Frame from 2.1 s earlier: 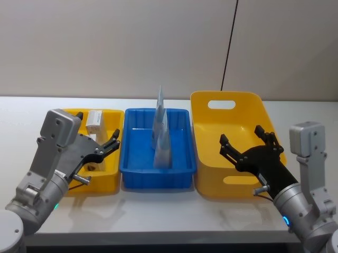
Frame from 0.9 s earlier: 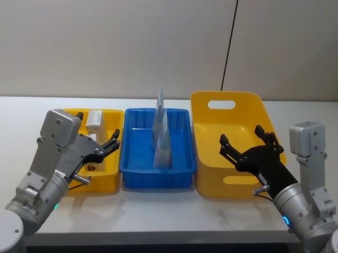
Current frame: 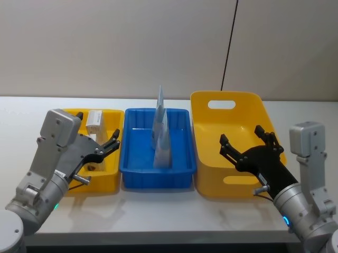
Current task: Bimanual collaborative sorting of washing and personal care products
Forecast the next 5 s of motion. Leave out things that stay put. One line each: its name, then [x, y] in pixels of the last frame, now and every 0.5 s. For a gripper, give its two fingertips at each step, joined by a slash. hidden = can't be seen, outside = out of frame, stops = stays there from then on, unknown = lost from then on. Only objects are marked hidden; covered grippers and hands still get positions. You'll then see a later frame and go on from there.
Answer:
robot's left gripper: [82, 115]/[116, 131] [82, 115]/[116, 131] [81, 118]/[115, 135] [75, 134]/[109, 148] [67, 148]/[101, 157] [66, 150]/[100, 157] [69, 149]/[101, 155] [66, 145]/[97, 151] [68, 143]/[100, 148] [72, 142]/[101, 148] [79, 143]/[96, 146]

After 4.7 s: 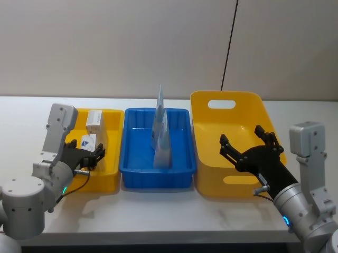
white marbled soap box: [92, 153] [93, 152] [94, 151] [97, 140] [104, 117] [117, 112] [133, 121] [145, 139] [153, 160] [153, 169] [152, 172]
robot's left gripper: [75, 142]/[100, 147] [82, 144]/[94, 146] [83, 143]/[94, 146] [86, 125]/[97, 129] [93, 100]/[104, 106] [108, 92]/[118, 101] [126, 101]/[133, 112] [140, 116]/[145, 129] [149, 136]/[150, 152] [149, 146]/[149, 163] [149, 149]/[148, 166]

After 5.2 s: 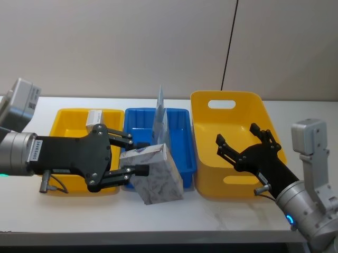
robot's right gripper: [219, 136]/[252, 124] [215, 139]/[244, 121] [213, 147]/[237, 123] [211, 164]/[227, 132] [210, 191]/[214, 149] [200, 220]/[193, 168] [185, 224]/[177, 168] [201, 210]/[193, 154] [196, 194]/[195, 142] [182, 184]/[188, 138] [172, 196]/[177, 149]

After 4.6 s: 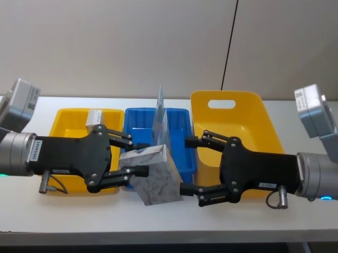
white marbled soap box: [152, 174] [152, 174] [152, 174] [152, 176] [152, 177] [153, 178] [162, 173] [179, 161] [198, 142] [218, 119] [238, 99]
robot's left gripper: [149, 150]/[148, 168] [149, 150]/[148, 168] [149, 150]/[148, 168] [149, 150]/[148, 168] [149, 151]/[148, 168] [151, 144]/[149, 174] [148, 131]/[146, 181] [130, 105]/[135, 152] [116, 85]/[131, 124] [111, 92]/[132, 120] [116, 107]/[137, 132]
robot's right gripper: [180, 186]/[186, 140] [170, 196]/[175, 149] [160, 192]/[167, 148] [153, 199]/[158, 159] [151, 192]/[154, 171] [153, 189]/[155, 174] [162, 186]/[164, 172] [178, 170]/[183, 158] [195, 152]/[202, 141] [213, 128]/[223, 119] [234, 104]/[245, 98]

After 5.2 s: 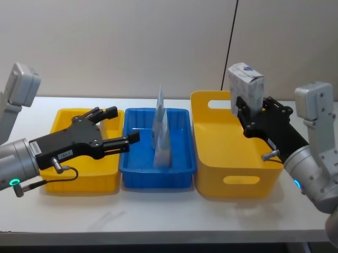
white marbled soap box: [246, 91] [245, 99] [243, 106] [236, 119] [222, 153] stops
robot's right gripper: [241, 98]/[253, 93] [245, 100]/[257, 97] [237, 109]/[248, 107] [233, 114]/[244, 112] [225, 116]/[249, 111] [217, 119]/[248, 112] [190, 124]/[221, 115] [160, 134]/[190, 122] [158, 131]/[189, 121] [154, 128]/[186, 120] [153, 130]/[184, 122]

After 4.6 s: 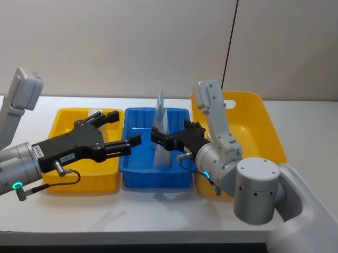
light blue and white refill pouch: [163, 141] [163, 141] [163, 141] [163, 141] [162, 132] [161, 123] [179, 107] [201, 89] [224, 70] [228, 69] [218, 97]
robot's right gripper: [153, 128]/[185, 120] [153, 131]/[184, 123] [153, 135]/[178, 128] [159, 134]/[170, 131] [164, 134]/[166, 133] [163, 117]/[166, 116] [176, 67]/[178, 67] [205, 40]/[207, 39] [232, 50]/[235, 50] [242, 61]/[245, 60] [228, 57]/[235, 56]

